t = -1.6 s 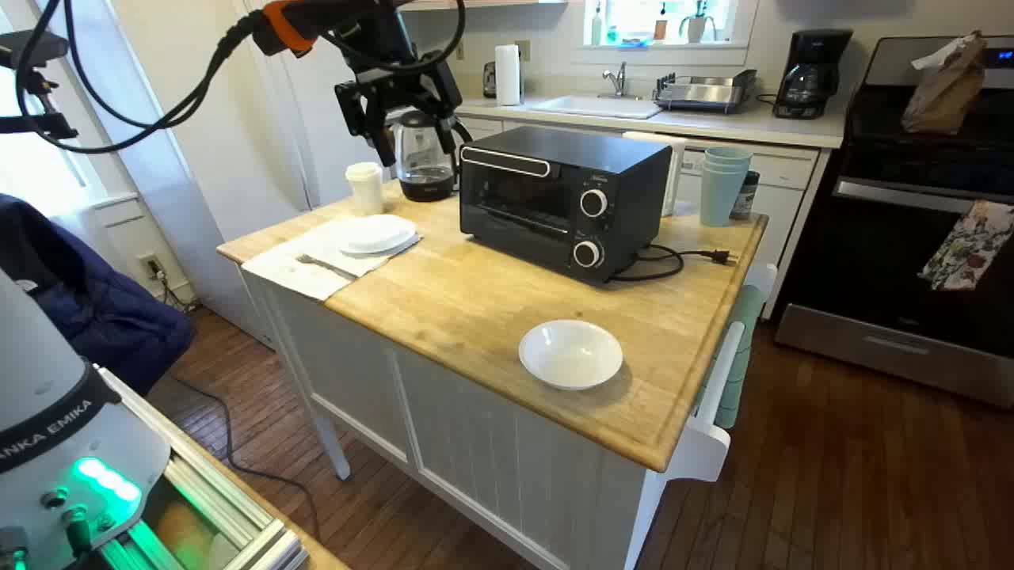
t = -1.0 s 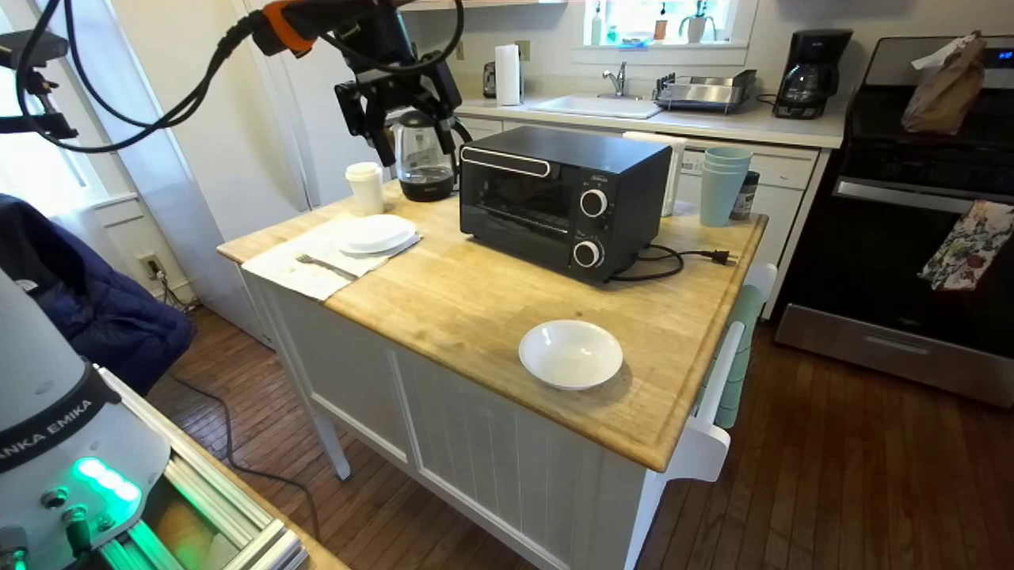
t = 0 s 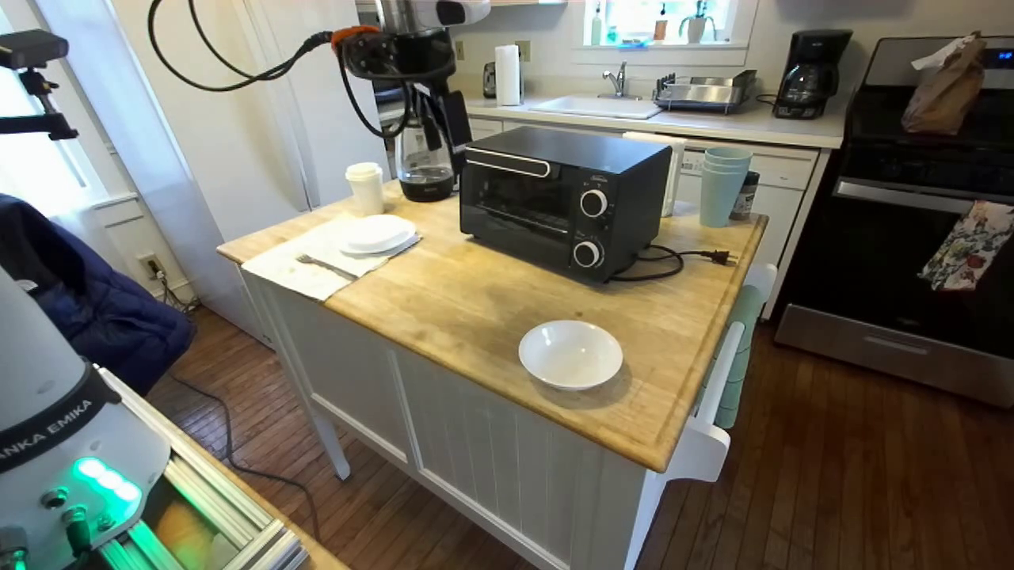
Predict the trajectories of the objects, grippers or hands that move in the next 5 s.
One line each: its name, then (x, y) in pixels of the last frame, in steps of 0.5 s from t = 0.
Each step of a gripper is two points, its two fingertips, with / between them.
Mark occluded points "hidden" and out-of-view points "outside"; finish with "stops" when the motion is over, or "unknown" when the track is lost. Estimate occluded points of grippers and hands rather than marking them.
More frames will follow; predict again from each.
gripper: (460, 167)/(438, 150) (489, 165)/(482, 142) (504, 168)/(506, 143) (507, 178)/(510, 152) (505, 178)/(506, 152) (500, 177)/(504, 149) (500, 184)/(507, 156) (501, 190)/(509, 162) (496, 200)/(502, 177) (488, 204)/(491, 186) (469, 212)/(469, 197)

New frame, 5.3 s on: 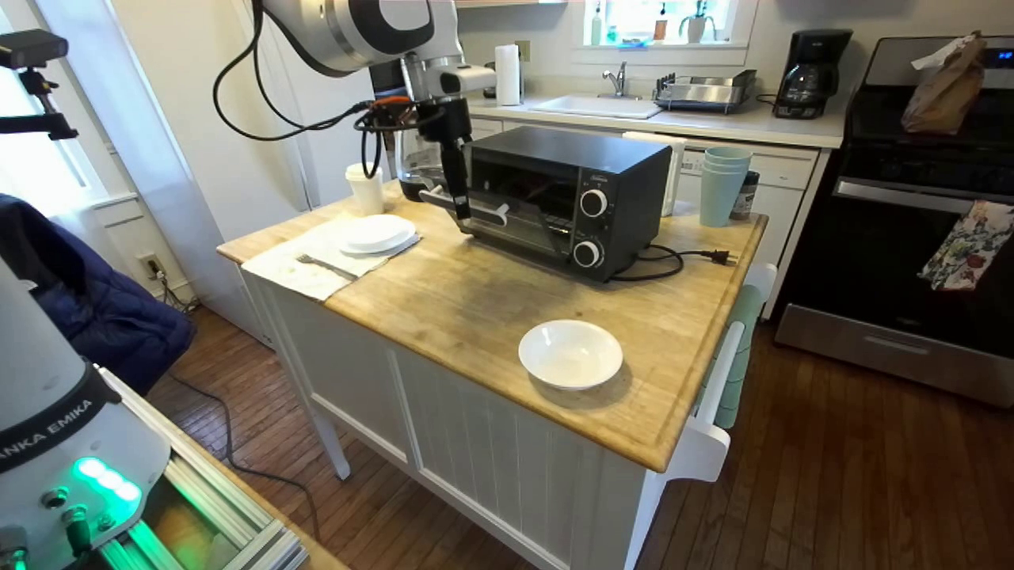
toaster oven glass door: (497, 218) (497, 218) (497, 218) (497, 218) (497, 218) (499, 217) (493, 229) (486, 250) stops
gripper: (466, 217)/(464, 203) (467, 216)/(463, 204) (472, 217)/(462, 205) (473, 218)/(461, 205) (474, 221)/(461, 204) (453, 216)/(454, 191) (437, 222)/(446, 198) (428, 221)/(441, 199) (461, 216)/(462, 201) (497, 235)/(482, 232) (502, 241)/(487, 239)

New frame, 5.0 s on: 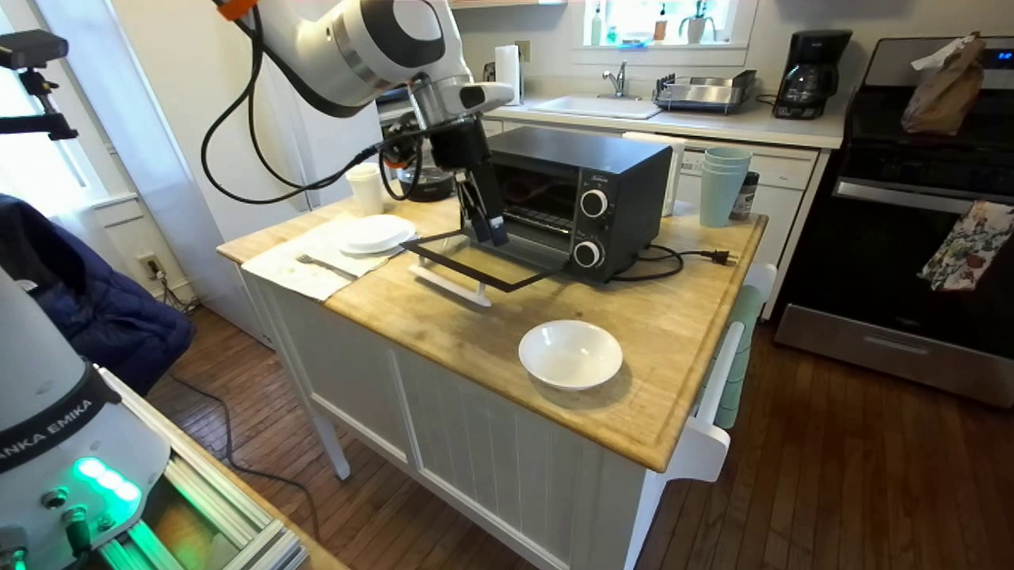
gripper: (502, 241)/(487, 239) (549, 268)/(527, 273) (573, 279)/(542, 293) (588, 275)/(549, 298) (567, 297)/(527, 314) (551, 311)/(510, 324) (554, 306)/(510, 325) (551, 319)/(507, 339) (551, 330)/(508, 349) (555, 339)/(524, 351) (555, 341)/(528, 352)

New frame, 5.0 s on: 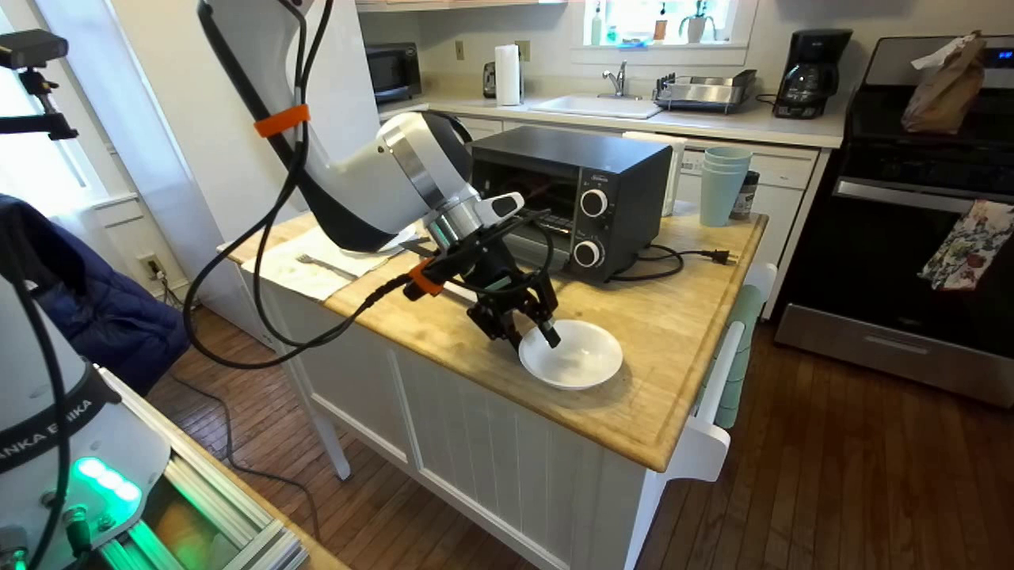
white bowl: (570, 355) (570, 355) (573, 355) (579, 354) (586, 351) (589, 342) (593, 317) (592, 288) (563, 269) (545, 259) (528, 250)
gripper: (555, 341)/(528, 352) (554, 343)/(533, 351) (553, 343)/(537, 350) (551, 344)/(542, 348) (552, 344)/(549, 346) (553, 341)/(550, 343) (562, 316)/(558, 318) (558, 288)/(554, 291) (530, 274)/(527, 276) (506, 259)/(503, 261) (496, 256)/(493, 258)

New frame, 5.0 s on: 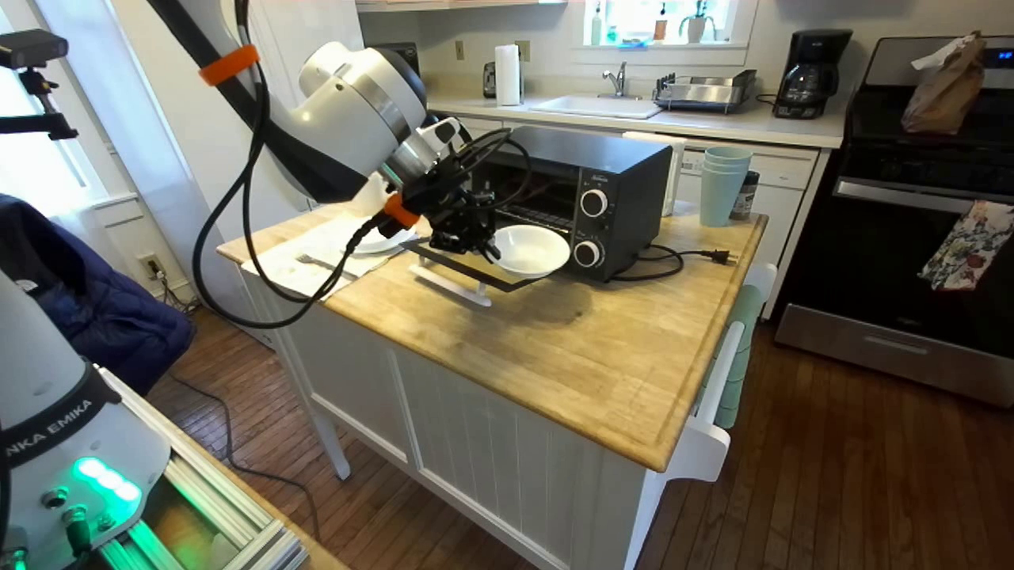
white bowl: (528, 250) (525, 250) (521, 236) (518, 216) (519, 206) (523, 203) (530, 206) (537, 206) (542, 205) stops
gripper: (496, 256)/(493, 258) (496, 257)/(492, 259) (490, 244)/(487, 247) (490, 224)/(487, 227) (492, 213)/(490, 216) (496, 213)/(493, 216) (503, 217)/(500, 220) (512, 218)/(509, 220) (518, 215)/(516, 218) stops

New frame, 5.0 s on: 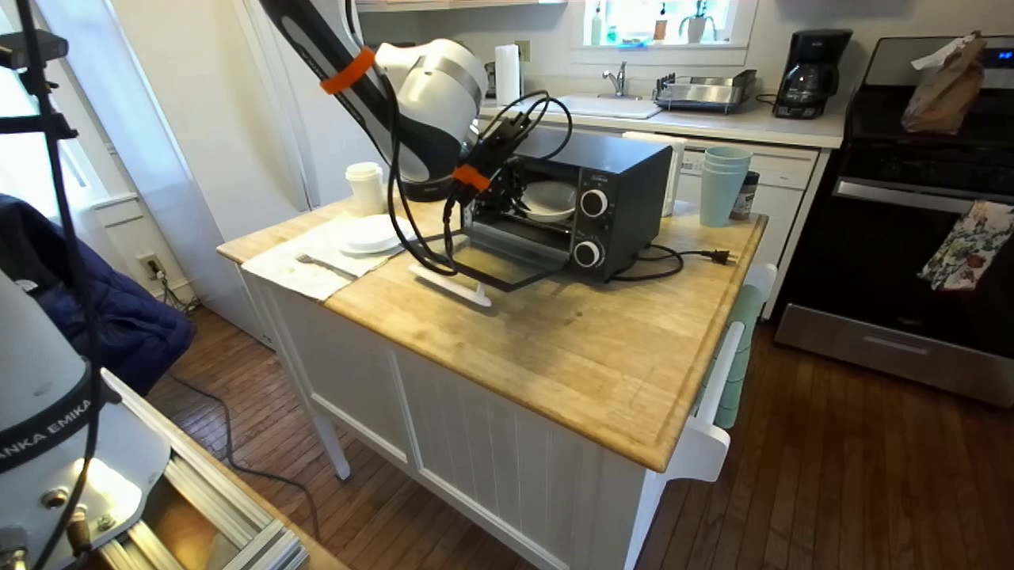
gripper: (524, 212)/(522, 215) (532, 203)/(521, 216) (535, 199)/(519, 218) (537, 197)/(518, 220) (542, 193)/(510, 226) (544, 197)/(509, 227) (541, 199)/(511, 221) (540, 188)/(507, 211) (527, 175)/(489, 207) (497, 196)/(460, 233) (478, 223)/(441, 260)

